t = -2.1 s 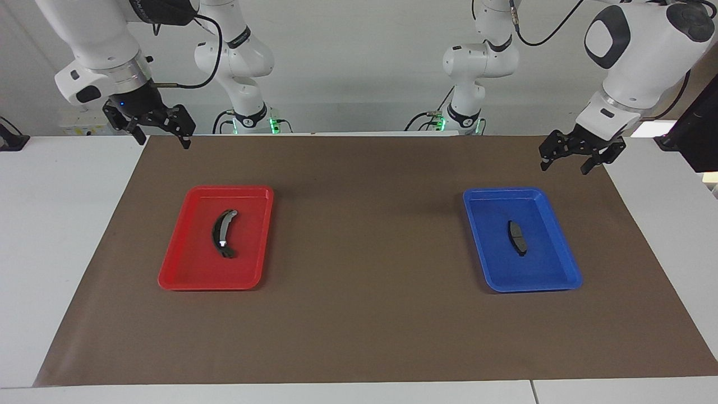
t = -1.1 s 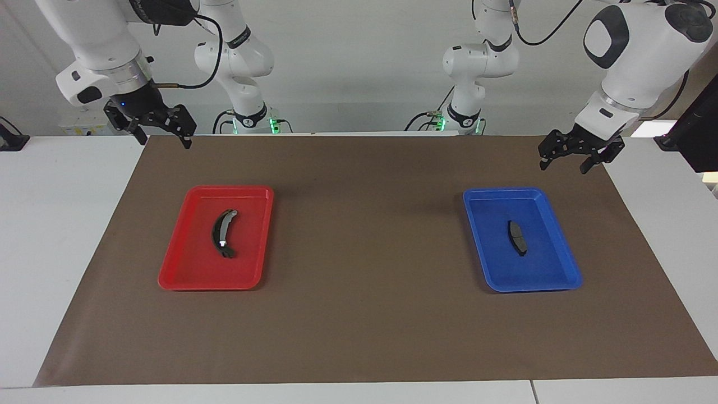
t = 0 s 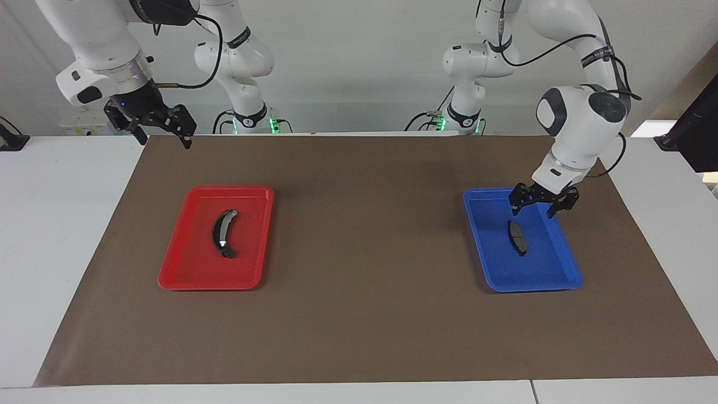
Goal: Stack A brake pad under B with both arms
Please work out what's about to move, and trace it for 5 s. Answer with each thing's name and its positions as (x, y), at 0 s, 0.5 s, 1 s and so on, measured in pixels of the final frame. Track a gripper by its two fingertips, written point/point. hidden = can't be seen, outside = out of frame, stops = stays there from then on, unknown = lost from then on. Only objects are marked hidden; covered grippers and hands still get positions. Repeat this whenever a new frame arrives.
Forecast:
curved brake pad with grey strip: (224, 232) (224, 232) (224, 232) (224, 232) (224, 232) (224, 232) (221, 230) (231, 227) (269, 226) (322, 224) (365, 229)
small flat dark brake pad: (517, 237) (517, 237) (517, 237) (517, 237) (501, 235) (418, 220) (374, 224) (368, 231) stops
robot's left gripper: (519, 213)/(551, 215) (506, 229)/(535, 230) (505, 237)/(533, 237) (514, 239)/(527, 239) (505, 233)/(518, 234) (401, 214)/(414, 215) (367, 221)/(379, 222) (361, 230)/(375, 231) (387, 235)/(418, 235) (488, 218)/(522, 221) (545, 183)/(582, 186)
robot's right gripper: (145, 141)/(186, 145) (146, 164)/(187, 168) (196, 220)/(230, 217) (200, 232)/(232, 229) (204, 235)/(234, 232) (213, 236)/(227, 235) (212, 233)/(226, 232) (219, 229)/(234, 227) (245, 229)/(260, 227) (313, 224)/(328, 223) (352, 230)/(365, 230)

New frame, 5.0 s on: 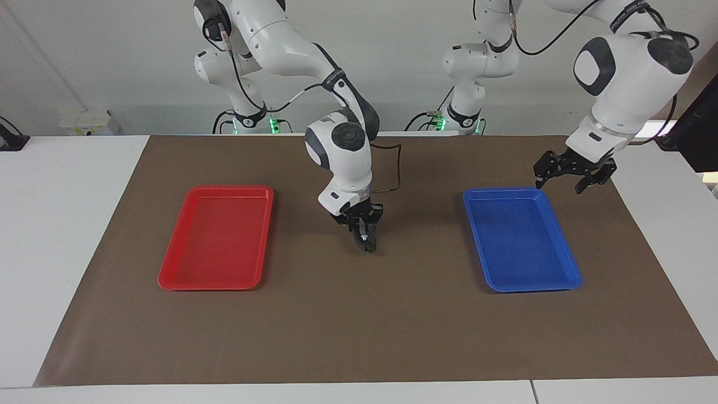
robot's left gripper: (543, 185)/(580, 189) (554, 168)/(593, 173) (553, 171)/(591, 175) (559, 169)/(599, 171) stops
robot's right gripper: (351, 230)/(365, 230) (350, 235)/(364, 235) (352, 236)/(365, 236) (352, 236)/(365, 236) (352, 236)/(365, 236) (351, 236)/(371, 235) (333, 234)/(365, 234) (258, 225)/(294, 229) (195, 198)/(234, 202) (159, 140)/(199, 147) (147, 131)/(187, 138)

